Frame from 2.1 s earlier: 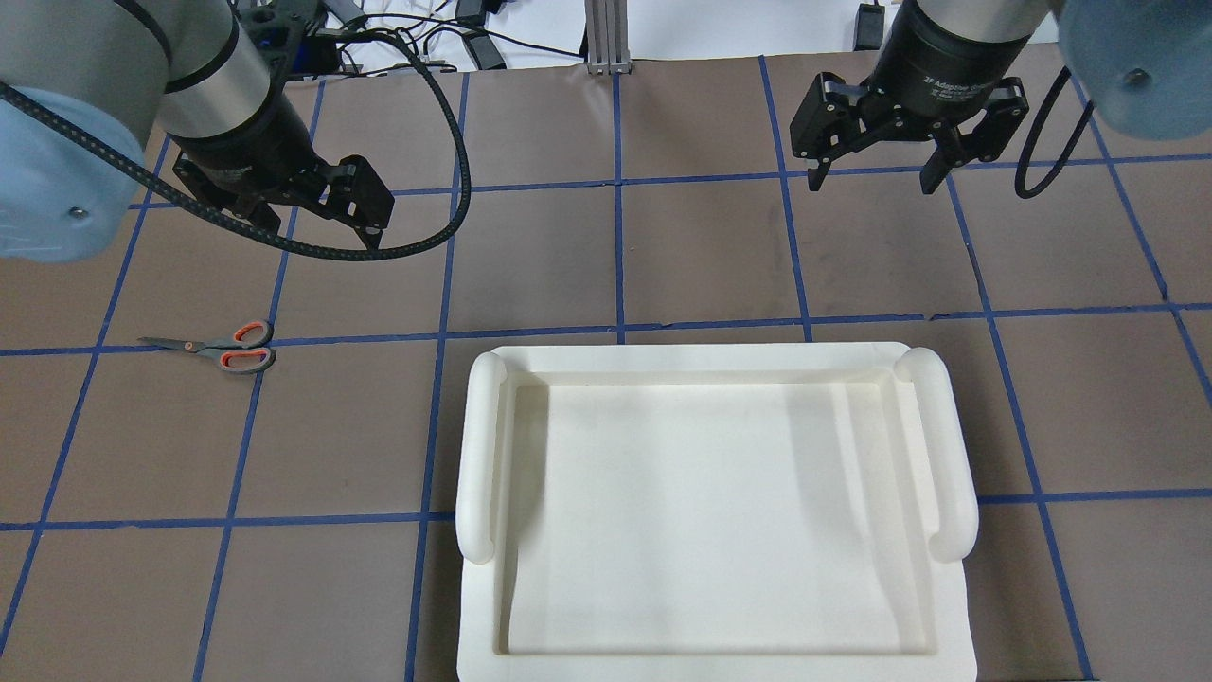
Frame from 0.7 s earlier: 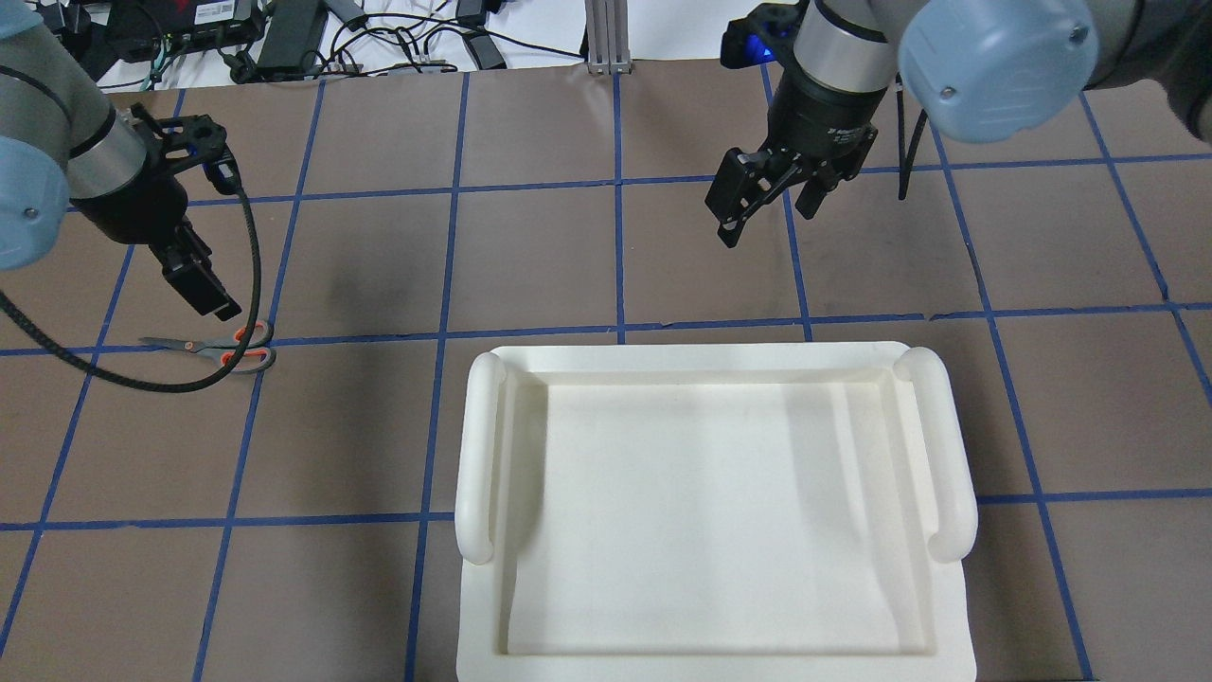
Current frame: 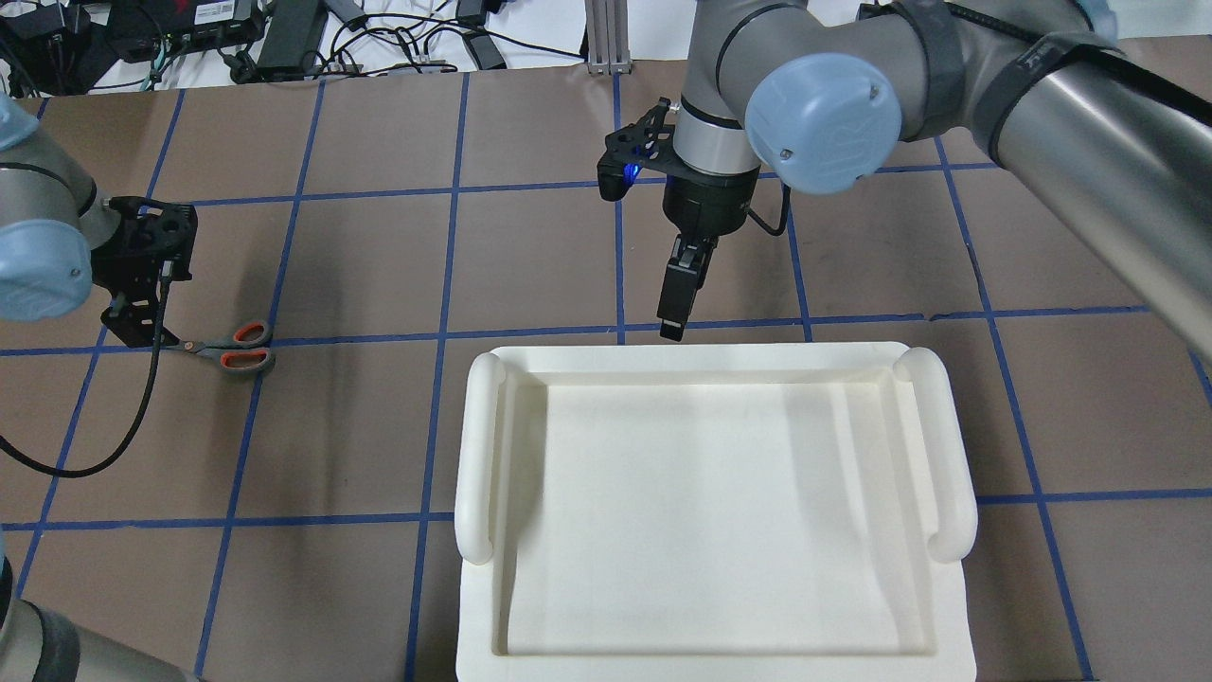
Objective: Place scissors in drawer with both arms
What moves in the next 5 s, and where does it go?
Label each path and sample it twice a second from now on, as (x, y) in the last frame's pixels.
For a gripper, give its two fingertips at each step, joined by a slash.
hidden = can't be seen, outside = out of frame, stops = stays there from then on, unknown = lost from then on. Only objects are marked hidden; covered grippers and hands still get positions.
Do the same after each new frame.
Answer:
orange-handled scissors: (214, 347) (214, 347) (214, 347) (214, 347) (214, 347) (212, 352) (214, 349) (214, 347) (207, 332) (200, 313) (202, 294)
wooden drawer with white handle: hidden hidden hidden hidden hidden hidden hidden hidden (680, 447) (680, 432) (678, 411)
robot's left gripper: (186, 283)/(175, 342) (201, 292)/(179, 350) (216, 314)/(192, 367) (221, 323)/(200, 375) (226, 333)/(207, 382) (225, 344)/(213, 377) (221, 346)/(213, 366) (220, 344)/(212, 364) (211, 328)/(203, 348) (206, 307)/(198, 328) (206, 289)/(198, 309)
robot's right gripper: (671, 335)/(693, 283) (698, 353)/(693, 302) (700, 351)/(689, 303) (695, 351)/(685, 308) (696, 367)/(685, 325) (689, 377)/(679, 336) (688, 377)/(678, 338) (691, 374)/(681, 343) (689, 355)/(679, 324) (689, 331)/(678, 302) (688, 312)/(677, 283)

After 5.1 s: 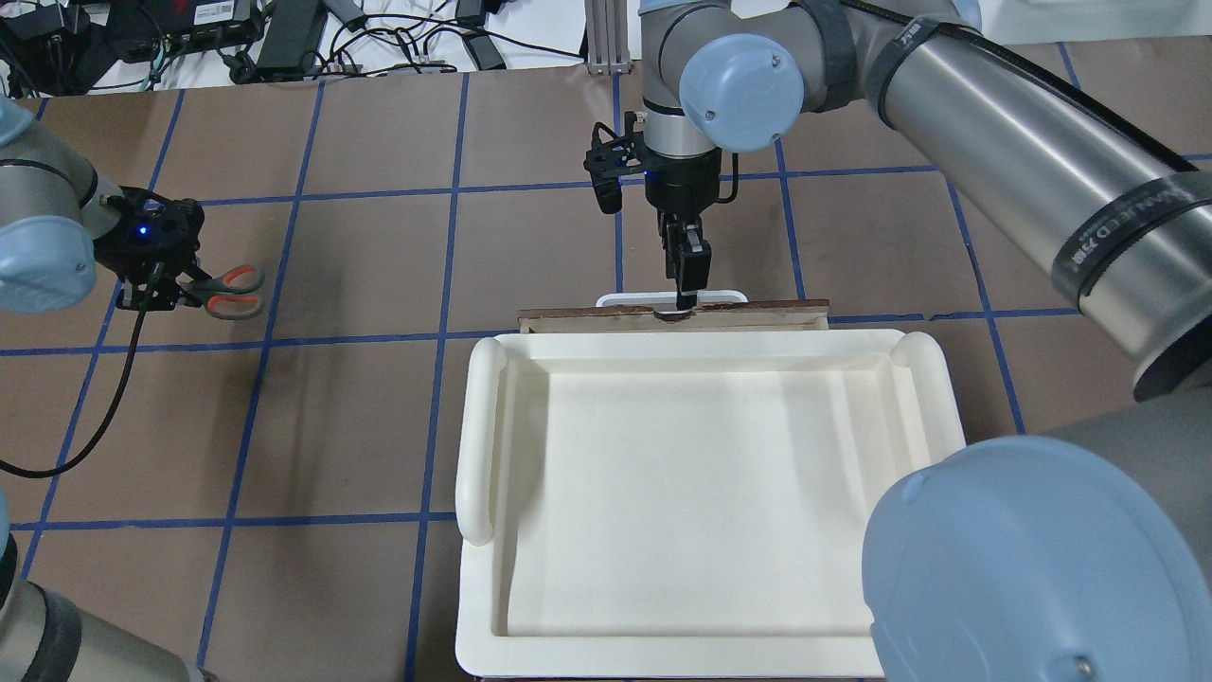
orange-handled scissors: (203, 290) (222, 269) (241, 250) (244, 241) (247, 226) (247, 214) (274, 208) (306, 203) (399, 210) (485, 240) (571, 271)
wooden drawer with white handle: (678, 405) (674, 388) (670, 370) (672, 355) (672, 345) (672, 335) stops
robot's left gripper: (208, 283)/(200, 304) (230, 260)/(221, 282) (240, 245)/(232, 268) (244, 234)/(235, 258) (246, 218)/(238, 242) (243, 209)/(235, 234) (252, 205)/(245, 230) (297, 199)/(291, 224) (388, 207)/(387, 232) (506, 242)/(508, 268) (581, 275)/(586, 300)
robot's right gripper: (687, 308)/(676, 279) (681, 292)/(671, 265) (677, 275)/(668, 249) (681, 265)/(673, 239) (682, 256)/(674, 231) (680, 248)/(672, 222) (682, 245)/(671, 206) (687, 217)/(673, 165) (731, 151)/(719, 87) (850, 155)/(864, 80) (881, 208)/(944, 142)

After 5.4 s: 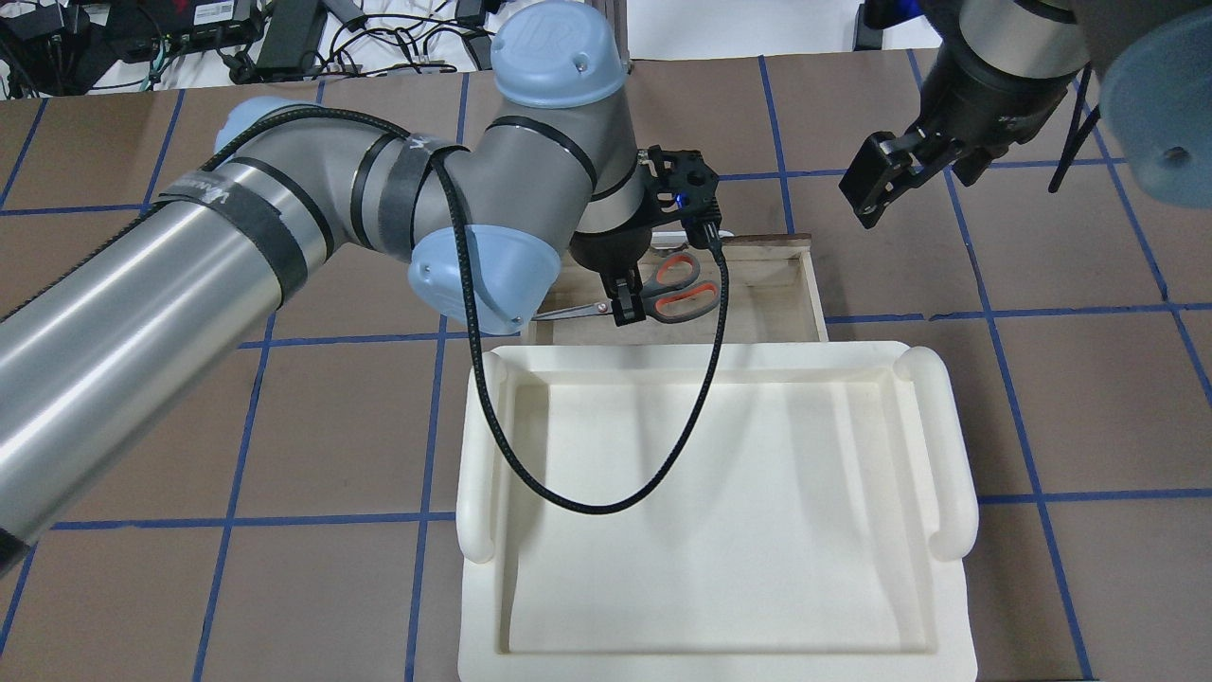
orange-handled scissors: (640, 296) (674, 317) (688, 332) (689, 341) stops
robot's left gripper: (629, 296)/(635, 321) (667, 318)/(673, 343) (675, 341)/(680, 365) (673, 346)/(678, 370) (671, 340)/(679, 377) (652, 294)/(668, 363) (611, 241)/(630, 311) (524, 185)/(567, 248) (414, 174)/(489, 209) (335, 199)/(427, 211) (285, 214)/(380, 217)

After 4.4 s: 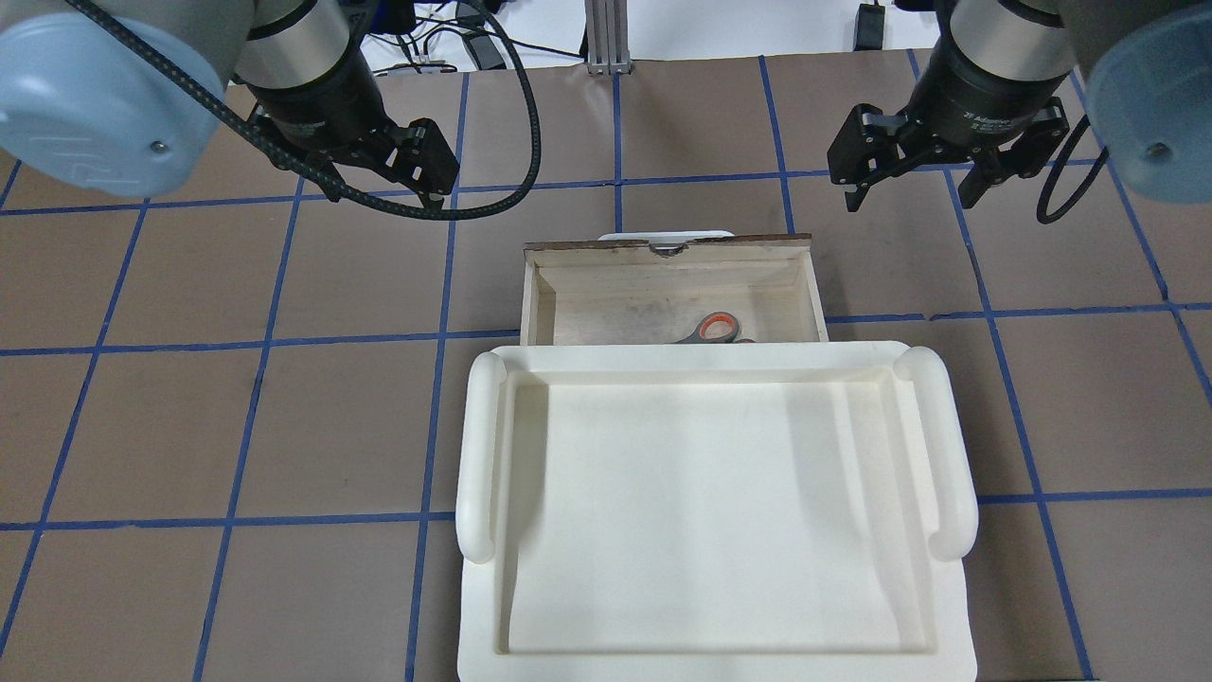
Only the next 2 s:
robot's left gripper: (344, 197)/(434, 210) (288, 213)/(382, 216) (278, 220)/(374, 219) stops

